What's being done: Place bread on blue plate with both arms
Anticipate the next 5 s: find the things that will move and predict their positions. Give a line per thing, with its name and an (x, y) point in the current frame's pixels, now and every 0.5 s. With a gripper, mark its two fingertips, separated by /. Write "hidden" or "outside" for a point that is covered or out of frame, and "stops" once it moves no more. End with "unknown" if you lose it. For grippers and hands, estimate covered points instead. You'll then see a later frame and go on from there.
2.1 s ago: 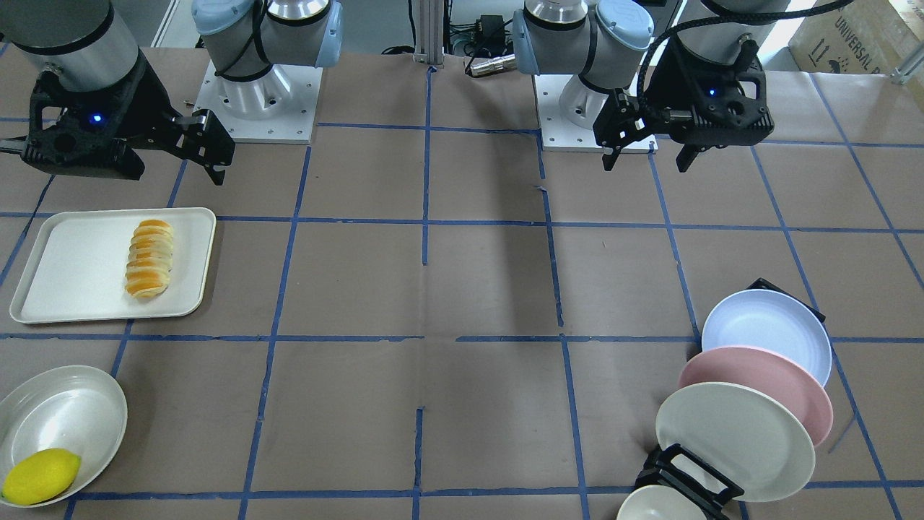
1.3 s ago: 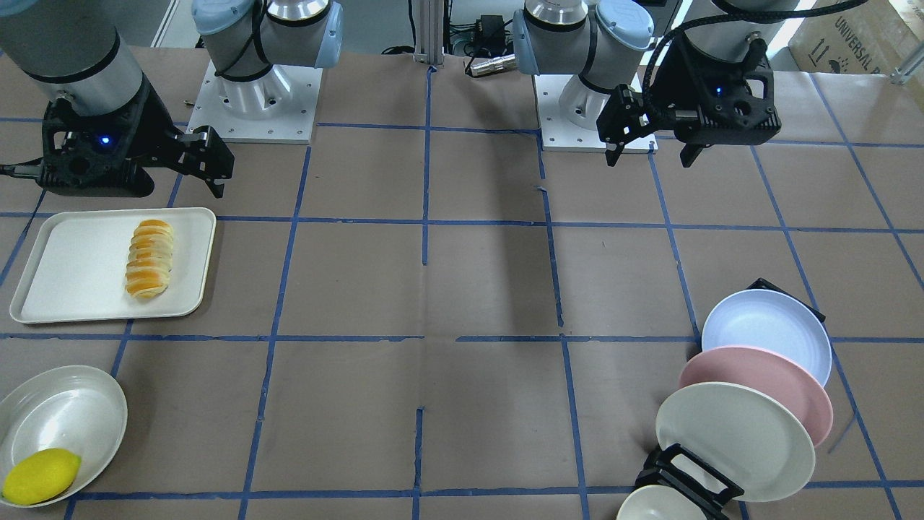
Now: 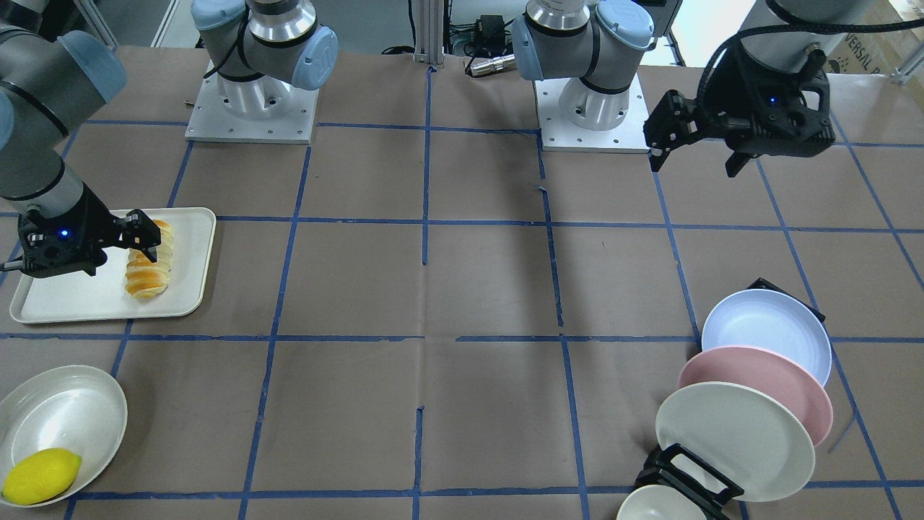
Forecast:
striped bread loaf: (149, 259) (149, 259) (150, 258) (153, 257) (138, 253) (113, 248) (90, 237) (95, 184) (179, 157) (195, 157) (201, 162)
blue plate: (767, 344) (767, 344) (767, 344) (767, 344) (767, 344) (767, 344) (768, 342) (785, 322) (792, 265) (701, 251) (595, 243)
robot's left gripper: (725, 172)/(656, 167) (814, 201)/(746, 197) (900, 256)/(839, 246) (915, 322)/(866, 306) (873, 359)/(835, 344) (841, 364)/(809, 351) (819, 355)/(813, 352) (839, 340)/(837, 339) (855, 288)/(853, 288) (784, 229)/(781, 228) (660, 229)/(657, 228)
robot's right gripper: (153, 259)/(97, 271) (167, 262)/(117, 273) (182, 253)/(135, 264) (179, 253)/(136, 262) (169, 257)/(144, 262) (147, 260)/(140, 262) (88, 246)/(81, 246) (97, 193)/(89, 193) (186, 159)/(178, 159) (207, 161)/(199, 161) (211, 163)/(202, 163)

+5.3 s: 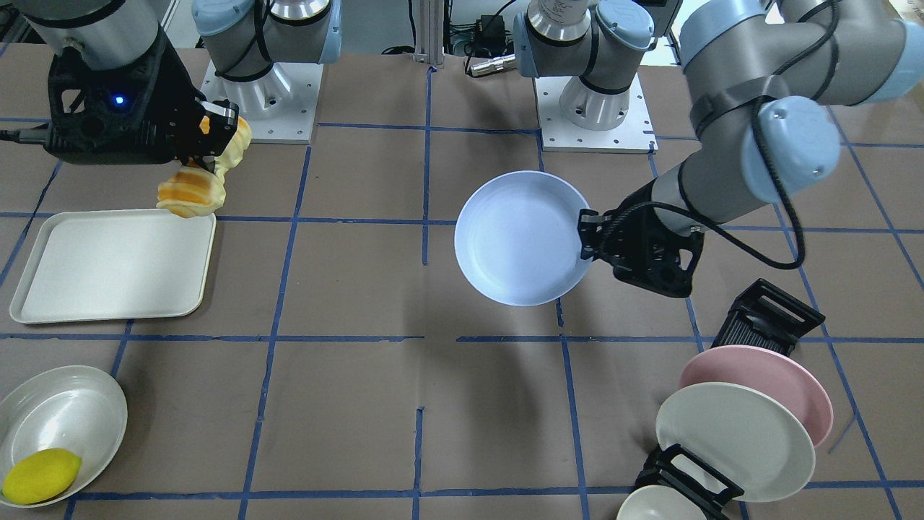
striped bread loaf: (205, 165) (213, 192) (227, 221) (260, 252) (312, 286) (365, 319) (411, 348) (407, 328) stops
blue plate: (524, 238) (466, 258) (424, 276) (419, 289) (420, 303) (422, 317) (423, 329) stops
robot's left gripper: (587, 253)/(584, 252) (513, 279)/(510, 279) (479, 291)/(476, 290) (471, 326)/(469, 325) (488, 344)/(475, 340) (589, 326)/(534, 317) (665, 247)/(603, 242) (689, 186)/(622, 182) (692, 171)/(624, 167) stops
robot's right gripper: (211, 172)/(202, 173) (211, 201)/(203, 201) (235, 233)/(227, 234) (282, 271)/(274, 271) (293, 282)/(285, 282) (361, 340)/(354, 340) (418, 352)/(412, 352) (418, 333)/(412, 333) (416, 324)/(409, 324) (441, 326)/(393, 327) (377, 331)/(306, 327)

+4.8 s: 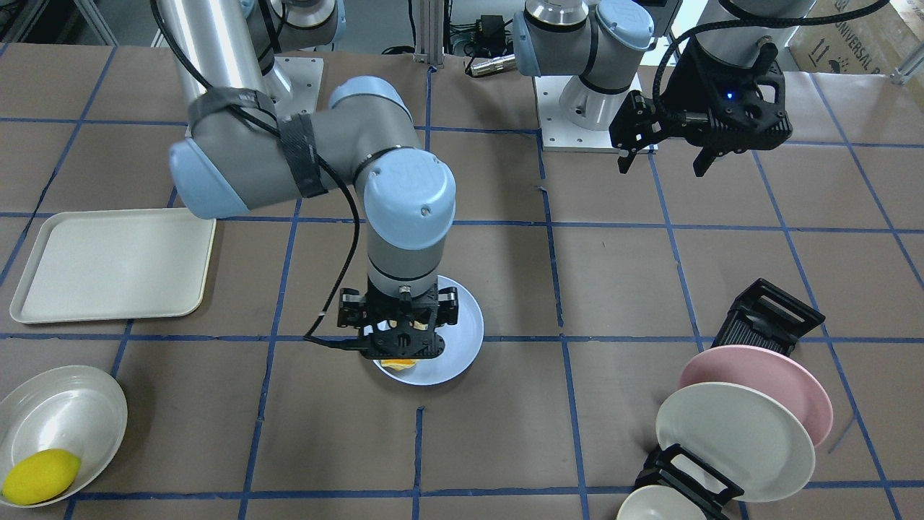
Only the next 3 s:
robot's right gripper: (428, 329)/(366, 329) (319, 334)/(239, 325) (246, 268)/(158, 267) (237, 213)/(148, 210) (266, 187)/(189, 190) (253, 167)/(179, 171) (251, 160)/(177, 161)

